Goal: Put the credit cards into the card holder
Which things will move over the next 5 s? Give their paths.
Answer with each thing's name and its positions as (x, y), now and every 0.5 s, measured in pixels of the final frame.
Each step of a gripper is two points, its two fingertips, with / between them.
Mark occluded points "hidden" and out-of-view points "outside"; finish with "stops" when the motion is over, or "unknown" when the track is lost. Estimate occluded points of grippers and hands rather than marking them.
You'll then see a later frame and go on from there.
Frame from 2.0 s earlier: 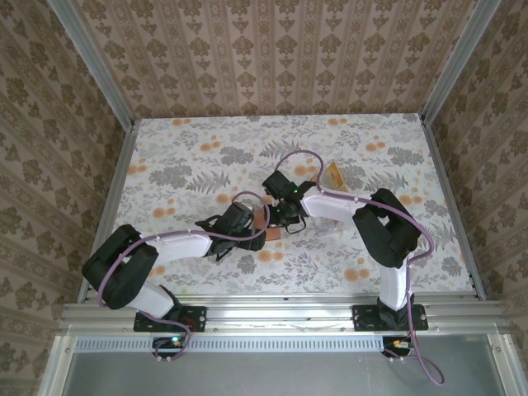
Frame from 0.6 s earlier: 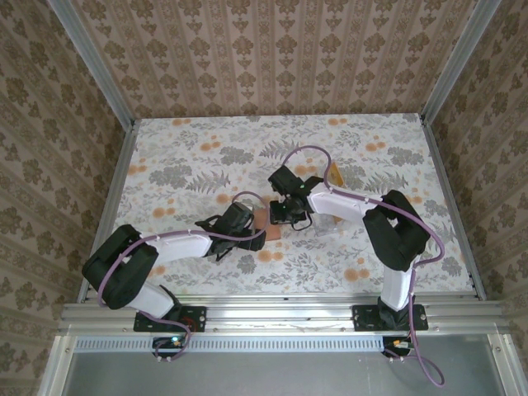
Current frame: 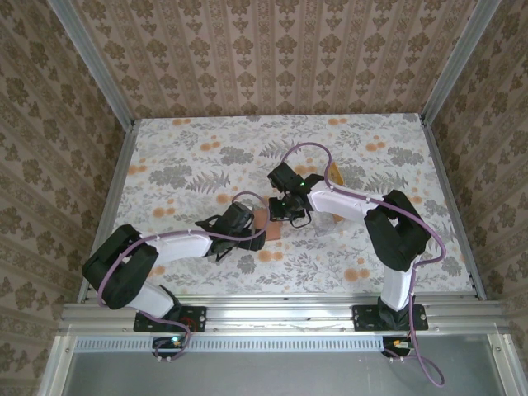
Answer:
robot's right gripper: (274, 216)/(279, 216) (276, 218)/(280, 218) (277, 219)/(281, 219) (276, 218)/(280, 218) (278, 218)/(278, 218) (273, 217)/(273, 217) (271, 220)/(271, 220) (269, 220)/(269, 220) stops

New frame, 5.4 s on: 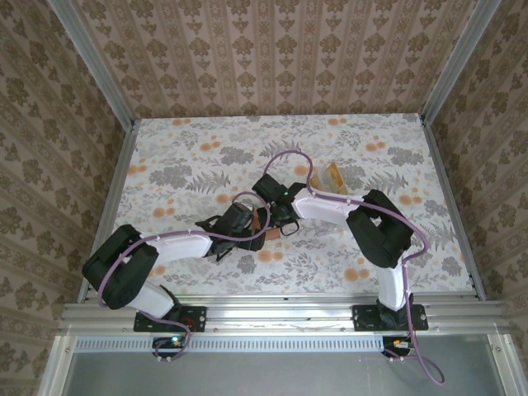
robot's left gripper: (234, 230)/(259, 236) (234, 230)/(259, 236) (234, 230)/(259, 236) (234, 230)/(259, 236) (234, 230)/(259, 236) (220, 219)/(246, 218) (228, 212)/(253, 213) stops

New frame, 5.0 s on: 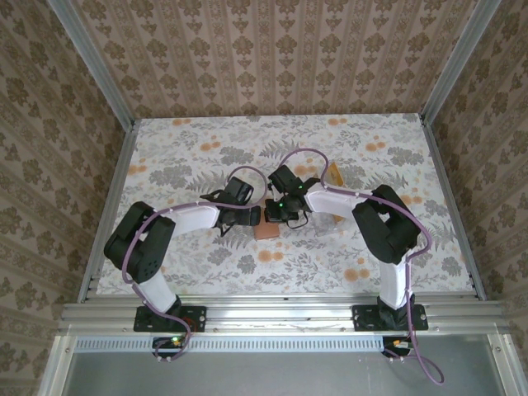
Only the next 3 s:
robot's left gripper: (228, 213)/(254, 216) (228, 213)/(254, 215) (226, 211)/(252, 213) (200, 164)/(229, 160) (153, 181)/(184, 179) (157, 194)/(186, 193) (158, 188)/(186, 188)
robot's right gripper: (269, 219)/(269, 219) (269, 219)/(269, 219) (263, 218)/(273, 218) (275, 171)/(301, 175) (364, 179)/(395, 187) (363, 192)/(393, 196) (359, 184)/(387, 186)

